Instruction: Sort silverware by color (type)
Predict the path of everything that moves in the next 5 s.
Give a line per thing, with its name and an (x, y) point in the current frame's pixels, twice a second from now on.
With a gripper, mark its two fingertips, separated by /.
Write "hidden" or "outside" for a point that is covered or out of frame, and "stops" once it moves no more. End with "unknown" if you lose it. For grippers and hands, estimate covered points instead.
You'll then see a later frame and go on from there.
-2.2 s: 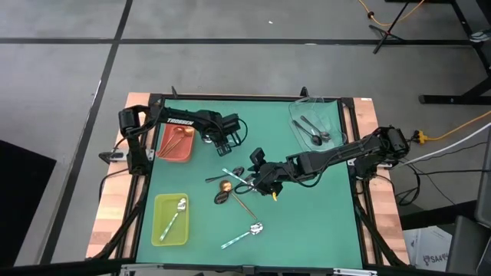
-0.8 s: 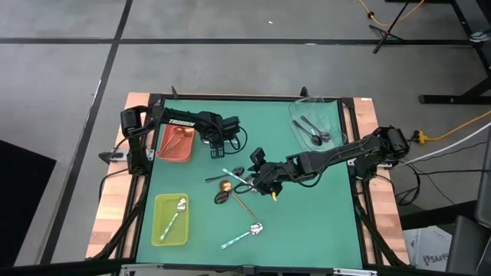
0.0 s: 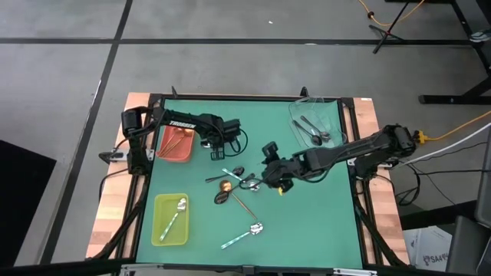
silver spoon with green-white handle: (220, 137) hidden hidden hidden (256, 152) (254, 148) (253, 146) (252, 144) (252, 143) (255, 135) (257, 121)
robot's left gripper: (219, 143)/(219, 143) (223, 144)/(223, 145) (240, 146)/(240, 146) (254, 149)/(254, 150) (256, 152)/(256, 153) (256, 149)/(256, 149) (255, 144)/(255, 145) (255, 143)/(255, 143) (255, 142)/(255, 143) (256, 142)/(255, 144) (255, 149)/(255, 152)
robot's right gripper: (265, 169)/(263, 163) (287, 159)/(286, 152) (292, 140)/(293, 133) (285, 148)/(286, 143) (270, 154)/(271, 150) (267, 155)/(269, 151) (266, 155)/(268, 151) (267, 153)/(267, 152) (267, 150)/(267, 150) (267, 143)/(267, 143) (270, 127)/(270, 127)

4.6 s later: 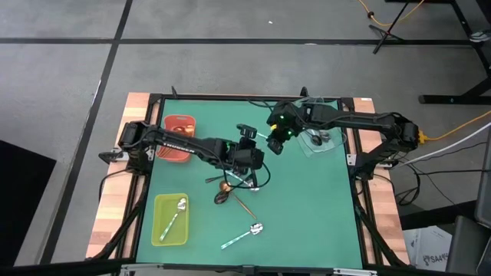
silver spoon with green-white handle: (256, 133) (257, 118) (249, 114) (240, 109) (239, 108) (239, 108) (236, 120) (235, 125) (235, 122) (237, 108) (238, 110)
robot's left gripper: (256, 142)/(255, 145) (253, 151)/(252, 154) (227, 146)/(228, 149) (214, 138)/(216, 140) (219, 136)/(221, 138) (227, 135)/(229, 136) (237, 134)/(238, 136) (241, 135)/(243, 137) (236, 134)/(238, 136) (229, 129)/(231, 131) (236, 115)/(238, 117)
robot's right gripper: (268, 140)/(268, 140) (269, 124)/(269, 124) (254, 113)/(254, 113) (250, 115)/(250, 114) (250, 114)/(250, 114) (249, 114)/(249, 114) (245, 124)/(245, 124) (242, 133)/(242, 133) (243, 125)/(243, 125) (245, 110)/(245, 110) (245, 113)/(245, 113)

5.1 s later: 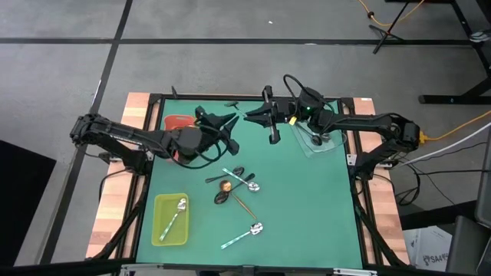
silver spoon with green-white handle: (239, 111) (239, 112) (240, 116) (241, 118) (240, 118) (234, 138) (226, 163) (205, 195) (184, 218) (170, 222) (171, 221)
robot's left gripper: (236, 114)/(238, 116) (237, 112)/(239, 114) (243, 114)/(245, 117) (245, 115)/(245, 116) (244, 115)/(245, 116) (241, 125)/(242, 126) (230, 163)/(230, 164) (208, 194)/(208, 195) (187, 215)/(188, 215) (172, 219)/(173, 219) (173, 216)/(174, 217)
robot's right gripper: (245, 115)/(245, 115) (245, 117)/(245, 117) (246, 121)/(246, 121) (246, 122)/(246, 122) (246, 122)/(245, 119) (247, 134)/(245, 128) (254, 147)/(252, 142) (249, 158)/(248, 152) (250, 164)/(248, 158) stops

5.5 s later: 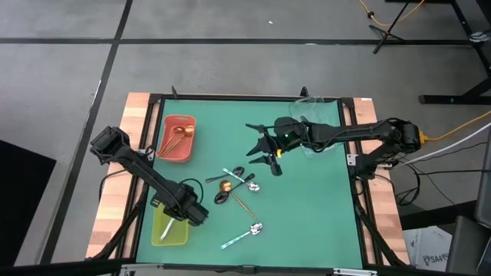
robot's left gripper: (175, 215)/(176, 215) (175, 214)/(176, 215) (170, 218)/(174, 220) (171, 219)/(174, 221) (182, 218)/(185, 221) (214, 212)/(216, 215) (218, 204)/(219, 207) stops
robot's right gripper: (249, 162)/(247, 156) (249, 161)/(247, 155) (249, 161)/(247, 155) (249, 161)/(248, 155) (250, 164)/(248, 158) (251, 178)/(249, 172) (251, 182)/(249, 176) (247, 181)/(247, 175) (247, 185)/(248, 180) stops

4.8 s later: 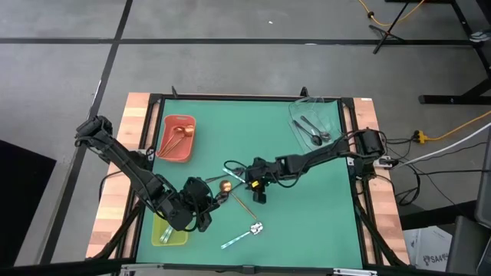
silver spoon with green-white handle: (242, 180) (242, 180) (242, 180) (241, 180) (240, 180) (240, 180) (239, 181) (238, 182) (236, 182) (229, 184) (226, 186)
robot's right gripper: (246, 188)/(246, 183) (247, 187)/(247, 182) (246, 188)/(247, 182) (246, 187)/(246, 182) (246, 186)/(247, 182) (246, 184)/(246, 183) (247, 186)/(247, 186) (245, 186)/(245, 186) (244, 186)/(244, 185) (236, 187)/(236, 187) (237, 187)/(237, 187)

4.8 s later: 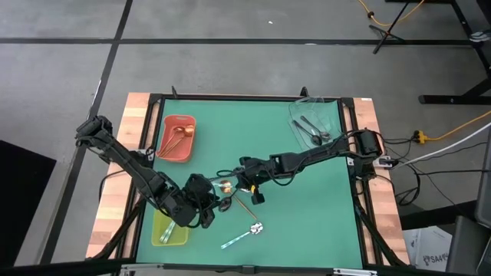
robot's left gripper: (220, 199)/(222, 202) (223, 184)/(225, 187) (225, 179)/(226, 183) (221, 177)/(222, 181) (220, 178)/(220, 182) (217, 180)/(217, 184) (214, 181)/(215, 186) (214, 181)/(214, 185) (215, 183)/(215, 187) stops

